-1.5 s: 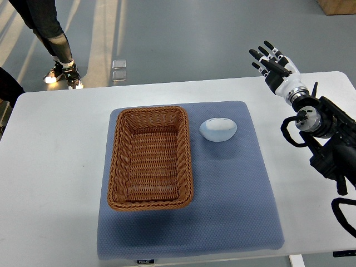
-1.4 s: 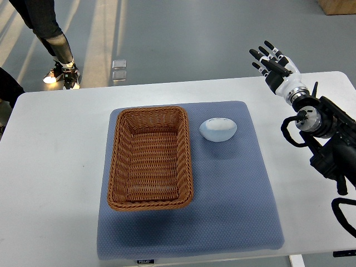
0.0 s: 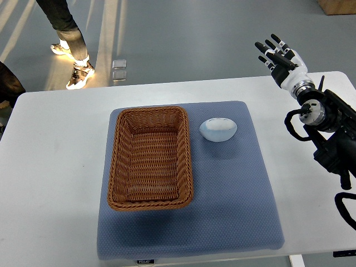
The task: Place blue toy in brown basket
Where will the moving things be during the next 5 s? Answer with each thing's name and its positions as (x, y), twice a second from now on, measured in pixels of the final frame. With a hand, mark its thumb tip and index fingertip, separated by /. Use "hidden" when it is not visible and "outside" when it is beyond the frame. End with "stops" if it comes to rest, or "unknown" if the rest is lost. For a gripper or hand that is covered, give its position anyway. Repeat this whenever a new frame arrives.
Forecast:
light blue plush toy: (218, 130) (218, 130) (218, 130) (218, 130) (218, 130) (218, 130) (218, 130) (219, 130) (221, 131) (204, 99) (180, 113)
white and black robot hand: (256, 44)/(272, 36) (258, 43)/(274, 34) (276, 31)/(295, 15) (243, 49)/(244, 8) (233, 100)/(208, 66) (222, 128)/(193, 102) (226, 137)/(197, 114) (222, 137)/(201, 117) (218, 137)/(205, 120) (201, 105)/(188, 88) (177, 119)/(163, 101)

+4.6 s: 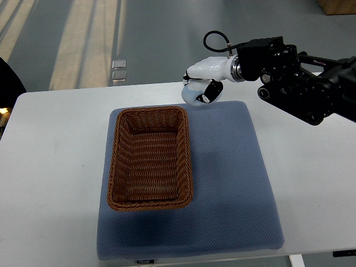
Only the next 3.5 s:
light blue plush toy: (201, 93) (174, 118) (148, 143) (148, 148) (145, 154) stops
white and black robot hand: (197, 99)/(185, 81) (171, 124)/(158, 106) (145, 149)/(131, 131) (151, 157)/(128, 140) (145, 123)/(125, 91) (154, 70)/(148, 32) (218, 36)/(232, 21) (245, 38)/(259, 34)

